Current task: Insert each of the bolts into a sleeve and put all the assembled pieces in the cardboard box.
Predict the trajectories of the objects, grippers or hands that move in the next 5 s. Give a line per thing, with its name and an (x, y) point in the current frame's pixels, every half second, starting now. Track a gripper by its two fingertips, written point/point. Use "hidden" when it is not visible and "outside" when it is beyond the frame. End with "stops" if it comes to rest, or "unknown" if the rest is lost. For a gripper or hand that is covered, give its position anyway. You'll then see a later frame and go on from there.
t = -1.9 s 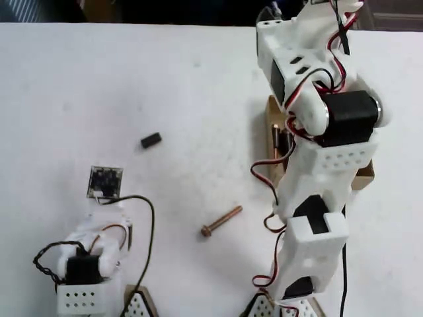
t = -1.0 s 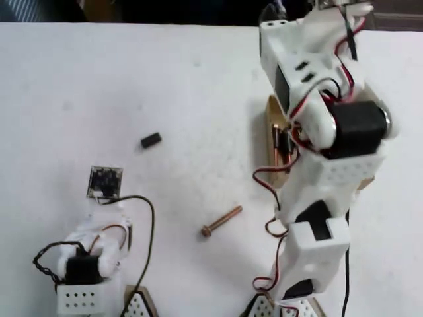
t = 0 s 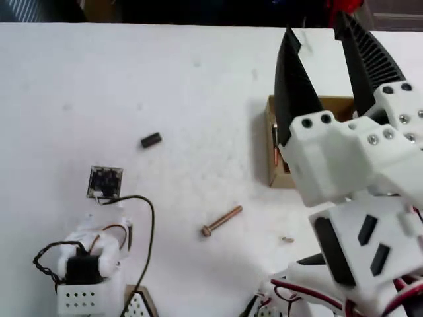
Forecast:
right gripper: (288, 26)/(341, 12) (258, 85)/(302, 73) (229, 129)/(264, 118) (204, 147)/(227, 132) (182, 156)/(191, 134) (165, 155)/(167, 132) (155, 147)/(159, 128) (152, 146)/(156, 129) (154, 150)/(154, 132) stops

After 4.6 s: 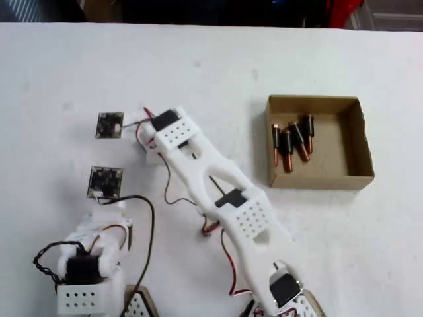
right gripper: (154, 151)/(154, 133) (152, 149)/(154, 133) (150, 146)/(154, 134) (150, 142)/(155, 133) (158, 134)/(163, 125) (165, 126)/(170, 117) (180, 121)/(185, 112) (220, 134)/(227, 125) (250, 161)/(257, 154) (250, 181)/(256, 174) (246, 183)/(252, 176)

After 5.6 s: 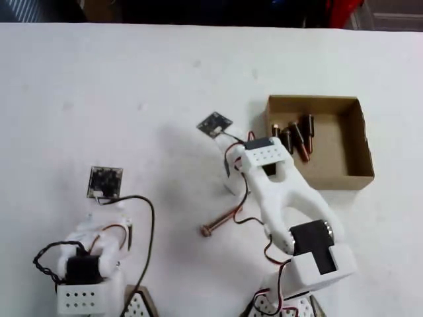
right gripper: (241, 186)/(247, 178) (240, 187)/(246, 180) (242, 188)/(248, 181) (242, 188)/(249, 181) (240, 187)/(246, 180) (237, 187)/(243, 180) (233, 187)/(240, 180) (228, 187)/(236, 180) (226, 189)/(234, 182) stops

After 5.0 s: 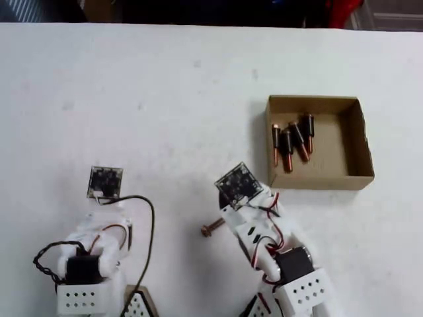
black sleeve: hidden hidden hidden hidden hidden hidden (245, 168) (256, 163) (272, 158) (287, 153) (299, 150)
left gripper: (100, 215)/(108, 215) (100, 215)/(108, 215) (100, 215)/(108, 215) (100, 215)/(108, 215) (98, 208)/(106, 208) (87, 180)/(93, 182) (75, 172)/(81, 174) (70, 165)/(75, 168) (111, 172)/(117, 179) (176, 184)/(182, 193) (197, 191)/(205, 203)
right gripper: (223, 188)/(233, 182) (223, 188)/(233, 182) (223, 190)/(233, 183) (223, 190)/(233, 183) (225, 189)/(234, 182) (232, 183)/(242, 177) (239, 172)/(251, 166) (250, 166)/(262, 161) (265, 159)/(278, 157) (280, 154)/(294, 152) (291, 151)/(305, 150)

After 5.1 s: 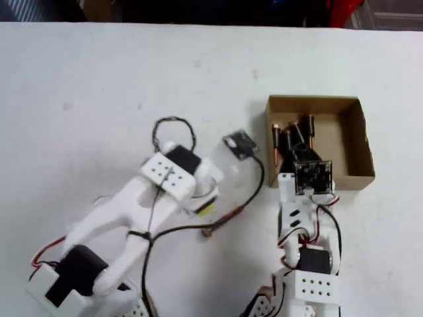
copper bolt: (221, 221) (221, 221) (221, 221) (221, 220) (217, 214) (209, 206) (195, 195) (181, 185) (174, 182) (170, 185) (169, 188)
left gripper: (201, 192)/(209, 205) (205, 200)/(214, 213) (209, 207)/(218, 220) (212, 213)/(221, 226) (210, 214)/(216, 221) (201, 206)/(206, 213) (187, 195)/(190, 202) (172, 184)/(175, 191) (165, 180)/(166, 187) (161, 182)/(161, 189) (160, 184)/(159, 191)

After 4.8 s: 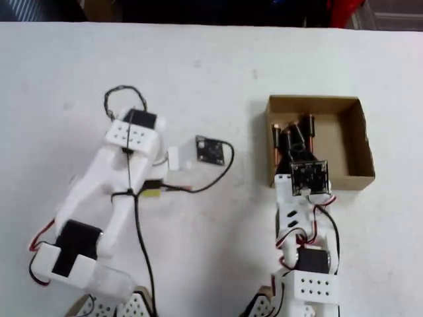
copper bolt: (168, 187) (171, 182) (165, 178) (165, 171) (165, 177) (165, 178) stops
left gripper: (159, 183)/(159, 190) (162, 177)/(161, 185) (157, 173)/(156, 181) (156, 166)/(155, 174) (158, 169)/(157, 178) (161, 158)/(165, 167) (163, 146)/(172, 157) (162, 152)/(174, 160) (157, 169)/(173, 172) (151, 174)/(166, 173) (150, 176)/(165, 172)

